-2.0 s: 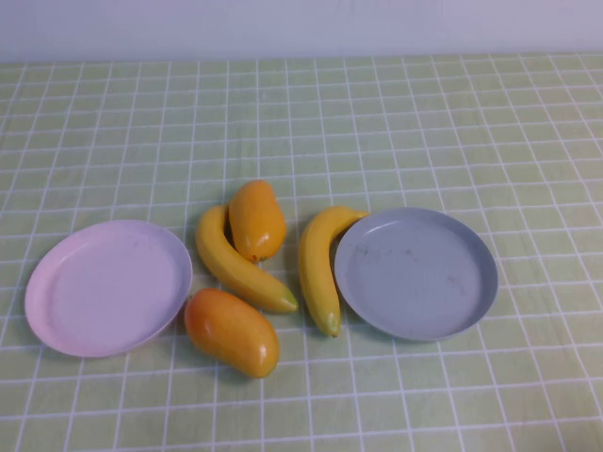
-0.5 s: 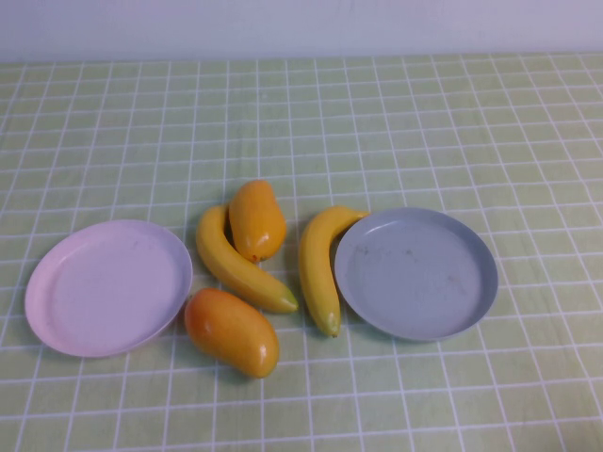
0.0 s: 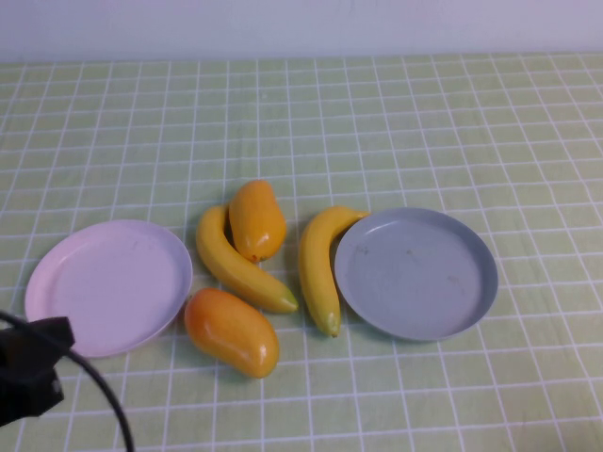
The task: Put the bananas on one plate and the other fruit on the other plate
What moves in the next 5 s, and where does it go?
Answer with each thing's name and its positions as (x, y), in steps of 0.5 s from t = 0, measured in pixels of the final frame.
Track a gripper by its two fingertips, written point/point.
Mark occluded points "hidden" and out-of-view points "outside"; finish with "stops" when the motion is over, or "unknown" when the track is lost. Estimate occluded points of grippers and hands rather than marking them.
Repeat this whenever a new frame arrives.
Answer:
red-orange mango: (232, 331) (232, 331) (232, 331) (232, 331) (233, 329) (236, 327) (166, 295) (110, 270) (105, 266) (108, 263) (111, 263)
robot's left gripper: (55, 334)/(55, 334) (149, 309)/(149, 309) (222, 344)/(219, 378) (241, 269)/(222, 335) (248, 289)/(227, 350) (247, 302)/(229, 350) (221, 272)/(232, 323) (76, 262)/(125, 276) (56, 252)/(115, 263) (70, 234)/(133, 241) (187, 174)/(247, 179)

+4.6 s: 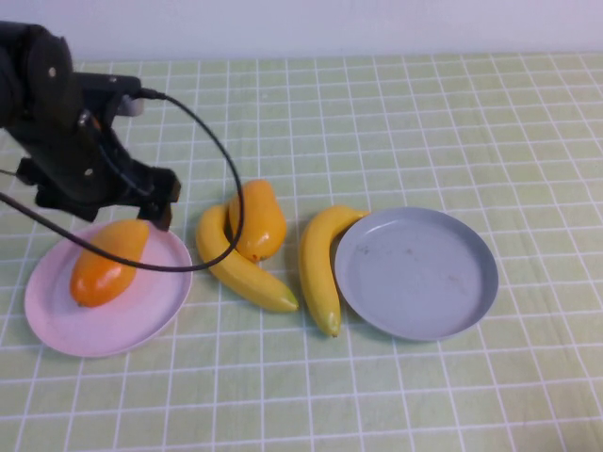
yellow-orange mango: (257, 220) (257, 220) (257, 220) (257, 218) (259, 185) (198, 166) (145, 265) (147, 278) (144, 300) stops
robot's left gripper: (97, 217)/(160, 225) (205, 177)/(264, 183) (230, 202)/(285, 212) (233, 223)/(285, 234) (237, 208)/(280, 222) (177, 137)/(229, 157) (116, 264)/(167, 285) (117, 280)/(170, 297) (109, 265)/(161, 280) (148, 243)/(151, 244) (56, 276)/(56, 276)

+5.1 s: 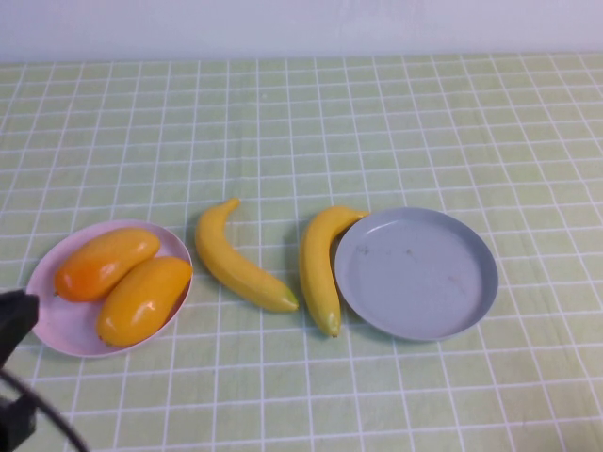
robot's left gripper: (34, 304)/(34, 304) outside outside outside outside stops
robot's right gripper: outside outside outside outside outside outside outside outside outside (522, 237)/(522, 237) (345, 235)/(345, 235)

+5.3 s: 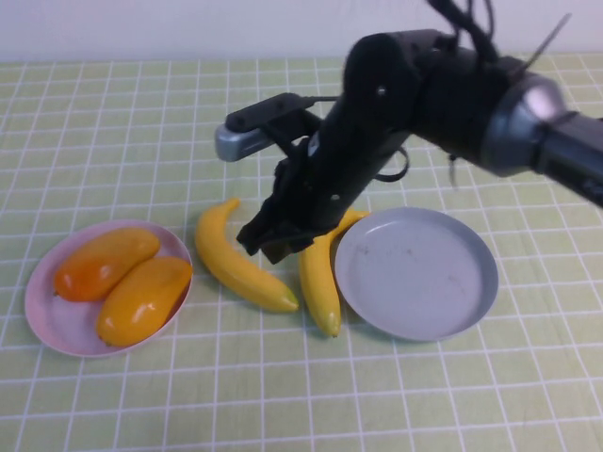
yellow banana: (237, 262) (237, 262) (239, 260) (241, 226) (314, 159) (470, 203) (445, 270) (441, 275) stops
robot's right gripper: (273, 251)/(278, 247) (229, 276)/(259, 256) (241, 291)/(264, 273) (236, 262)/(257, 248) (287, 139)/(315, 124) (456, 241)/(489, 236) (422, 302)/(452, 301) (410, 284)/(462, 282) (324, 234)/(366, 231) (292, 253)/(330, 249) (291, 263)/(329, 259)

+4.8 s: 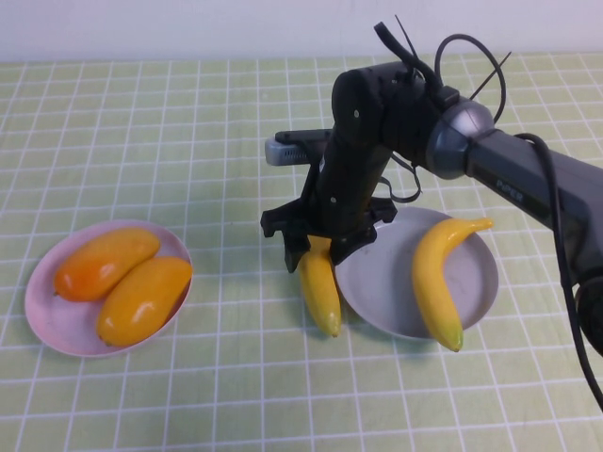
yellow banana: (441, 275) (438, 285) stops
yellow banana: (321, 265) (315, 262) (312, 256) (299, 201) (334, 143) (367, 168) (377, 236) (376, 268) stops
robot's right gripper: (293, 264)/(331, 259) (287, 262)/(324, 258) (286, 262)/(318, 259) (274, 221)/(301, 218) (284, 124)/(314, 119) (387, 219)/(419, 218) (358, 255)/(388, 258) (355, 267)/(399, 271) (362, 208)/(364, 207) (425, 201)/(425, 201) (444, 277)/(444, 277)

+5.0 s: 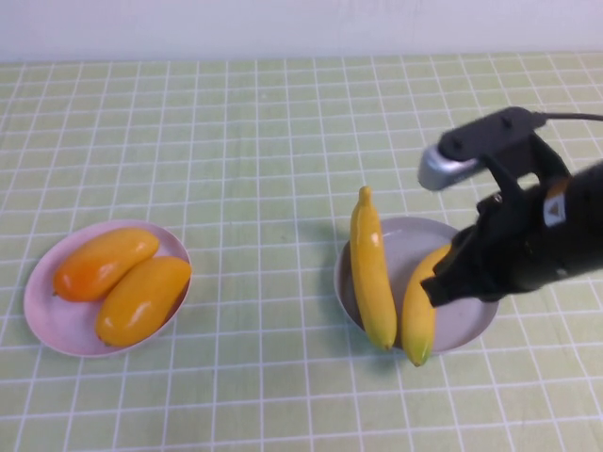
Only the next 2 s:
robot's right gripper: (444, 277)/(444, 277) outside outside outside outside

